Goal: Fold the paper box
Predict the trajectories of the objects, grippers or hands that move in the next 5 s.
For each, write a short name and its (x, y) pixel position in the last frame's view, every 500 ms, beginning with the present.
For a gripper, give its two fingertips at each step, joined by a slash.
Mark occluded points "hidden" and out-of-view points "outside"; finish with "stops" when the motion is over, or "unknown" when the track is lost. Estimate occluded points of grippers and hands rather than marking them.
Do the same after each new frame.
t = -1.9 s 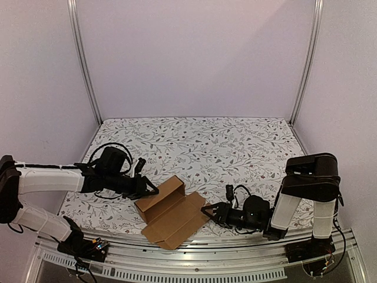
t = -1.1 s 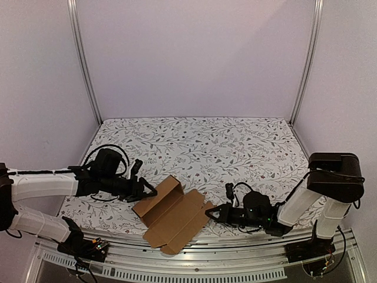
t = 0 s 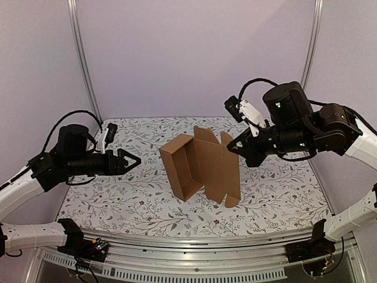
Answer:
brown cardboard box: (201, 166) (218, 166) (203, 173) (199, 177) (190, 180) stops
robot's left gripper: (128, 163)/(140, 161) (126, 164)/(138, 162) (123, 164)/(135, 163) (123, 165)/(135, 164) (124, 168)/(137, 167) (127, 178)/(141, 177) (139, 186)/(149, 186) (144, 187)/(155, 190) (152, 181)/(160, 186) (157, 185)/(163, 189) (158, 184)/(161, 186)
robot's right gripper: (229, 148)/(229, 148) (227, 140)/(227, 139) (199, 149)/(199, 149) (191, 165)/(191, 158) (192, 170)/(191, 154) (232, 147)/(241, 129) (240, 159)/(250, 152) (233, 164)/(244, 159) (230, 164)/(240, 160) (230, 168)/(240, 163) (230, 167)/(240, 163)

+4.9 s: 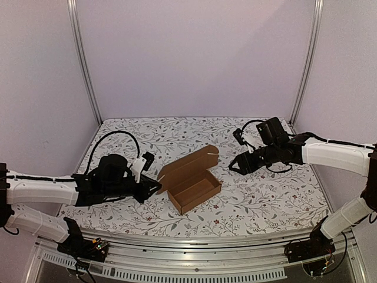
brown cardboard box: (190, 180) (189, 178) (192, 180) (194, 182) (195, 183) (195, 182) (193, 183) (189, 184) (188, 185) stops
robot's left gripper: (158, 184)/(161, 186) (160, 185)/(160, 185) (162, 186)/(162, 186) (164, 189)/(164, 189) (164, 189)/(164, 189) (164, 188)/(164, 188) (163, 184)/(164, 184) stops
robot's right gripper: (230, 167)/(240, 163) (229, 168)/(239, 163) (220, 161)/(227, 151) (221, 162)/(224, 154) (219, 162)/(221, 156) (221, 161)/(221, 161) (221, 168)/(221, 168) (216, 180)/(216, 180) (215, 178)/(215, 178) (210, 180)/(210, 180) (209, 182)/(209, 182)

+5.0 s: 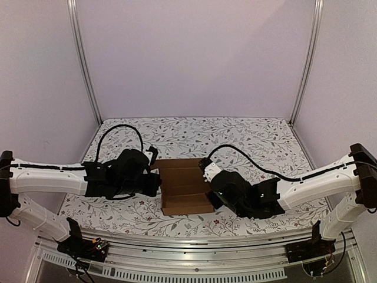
brown cardboard box: (186, 187) (185, 189) (184, 193) (185, 197) (185, 203) (185, 208) (185, 210) (186, 210) (186, 210) stops
robot's left gripper: (161, 183)/(161, 183) (161, 186)/(161, 186) (161, 190)/(161, 190) (161, 195)/(162, 195) (162, 203)/(162, 203) (161, 209)/(161, 210) (159, 213)/(160, 213) (160, 214)/(160, 214) (160, 213)/(160, 213) (161, 213)/(162, 213) (158, 214)/(163, 217)
robot's right gripper: (209, 182)/(209, 182) (208, 185)/(208, 185) (208, 187)/(208, 187) (209, 192)/(209, 192) (210, 199)/(210, 199) (210, 205)/(211, 205) (207, 210)/(216, 205) (210, 212)/(222, 204) (213, 207)/(224, 195) (197, 164)/(204, 159) (184, 185)/(184, 185)

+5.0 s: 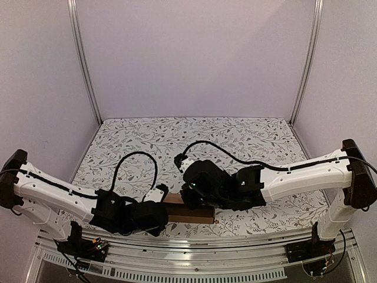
robot's left gripper: (158, 214)/(164, 217) (156, 215)/(166, 221) (142, 212)/(150, 217) (140, 199)/(149, 204) (142, 201)/(146, 202) (155, 209)/(155, 209) (161, 212)/(161, 212) (154, 205)/(156, 205) (154, 203)/(162, 205) (157, 209)/(167, 212) (163, 210)/(168, 211)
robot's right gripper: (184, 187)/(184, 187) (180, 196)/(180, 196) (177, 197)/(177, 197) (177, 200)/(177, 200) (177, 200)/(177, 200) (176, 201)/(176, 201) (178, 204)/(178, 204) (178, 204)/(178, 204) (190, 202)/(202, 194) (204, 206)/(223, 197) (203, 209)/(217, 204)

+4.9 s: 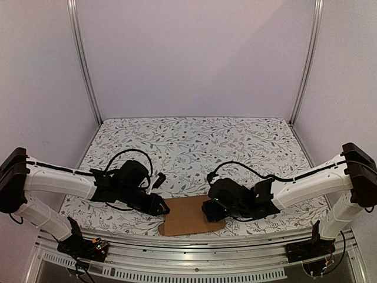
robot's left gripper: (163, 210)/(169, 211) (163, 209)/(168, 210) (163, 209)/(168, 210) (163, 209)/(168, 210) (163, 209)/(168, 210) (160, 208)/(167, 209) (154, 201)/(166, 202) (153, 210)/(165, 208) (155, 213)/(168, 206) (160, 212)/(170, 202) (165, 209)/(171, 201)
robot's right gripper: (203, 209)/(219, 203) (206, 207)/(216, 205) (210, 206)/(222, 204) (214, 205)/(225, 204) (209, 201)/(214, 202) (210, 200)/(212, 200) (211, 201)/(212, 201) stops

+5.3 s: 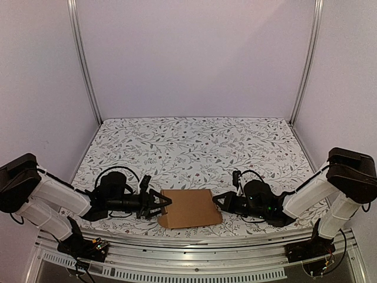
brown cardboard box: (190, 209) (188, 206) (182, 201) (177, 201) (175, 203) (173, 202) (173, 202) (173, 202) (180, 198) (194, 190) (185, 203)
robot's left gripper: (166, 208)/(171, 201) (165, 205)/(168, 199) (159, 198)/(161, 191) (154, 200)/(153, 191) (152, 199)/(151, 190) (151, 198)/(149, 190) (151, 198)/(149, 190) (151, 199)/(149, 190) (150, 200)/(148, 186) (138, 177)/(141, 168) (136, 183)/(141, 177)
robot's right gripper: (214, 200)/(214, 200) (217, 200)/(225, 201) (219, 188)/(236, 174) (228, 209)/(232, 177) (218, 212)/(218, 181) (211, 213)/(210, 184) (205, 217)/(200, 196) (201, 209)/(199, 196) (206, 208)/(206, 194) (217, 206)/(220, 189) (209, 216)/(211, 202)

